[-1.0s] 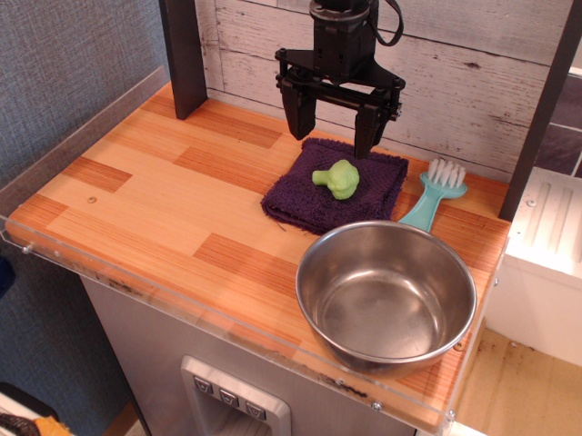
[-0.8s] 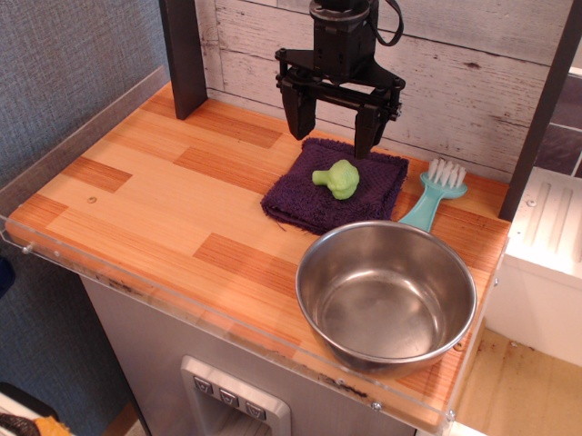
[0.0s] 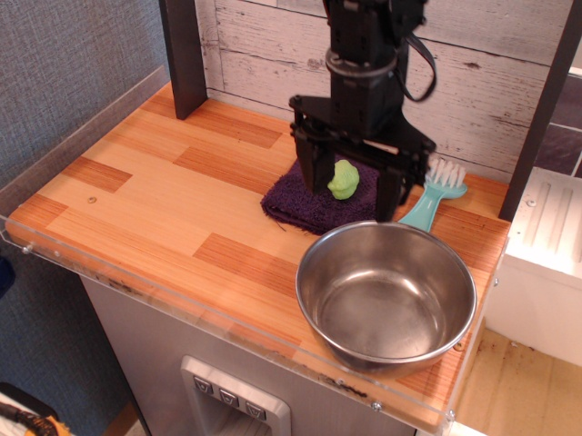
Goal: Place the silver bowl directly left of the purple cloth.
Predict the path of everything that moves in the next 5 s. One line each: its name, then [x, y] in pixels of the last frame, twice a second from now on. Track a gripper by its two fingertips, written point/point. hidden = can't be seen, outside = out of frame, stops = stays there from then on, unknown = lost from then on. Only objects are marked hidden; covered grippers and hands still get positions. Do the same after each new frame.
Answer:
silver bowl: [386, 298] [386, 298] [384, 297] [402, 297] [419, 262] [315, 147] [256, 128] [256, 134] [259, 145] [253, 151] [246, 154]
purple cloth: [336, 191] [336, 191] [336, 191] [336, 191] [336, 191] [338, 191] [348, 192] [349, 192] [357, 198] stops
green toy broccoli: [338, 179] hidden hidden [338, 179] hidden hidden [402, 163] [444, 237] [458, 254] stops
teal scrub brush: [431, 201] [431, 201] [431, 201] [431, 201] [431, 201] [431, 201] [433, 202] [437, 202] [445, 205] stops
black robot gripper: [316, 193]/[383, 222] [285, 251]/[350, 282] [286, 286]/[332, 313] [310, 281]/[329, 292] [324, 243]/[339, 254] [239, 154]/[252, 158] [195, 141]/[206, 141] [193, 148]/[206, 147] [194, 157]/[206, 156] [184, 160]/[202, 162] [165, 149]/[206, 157]

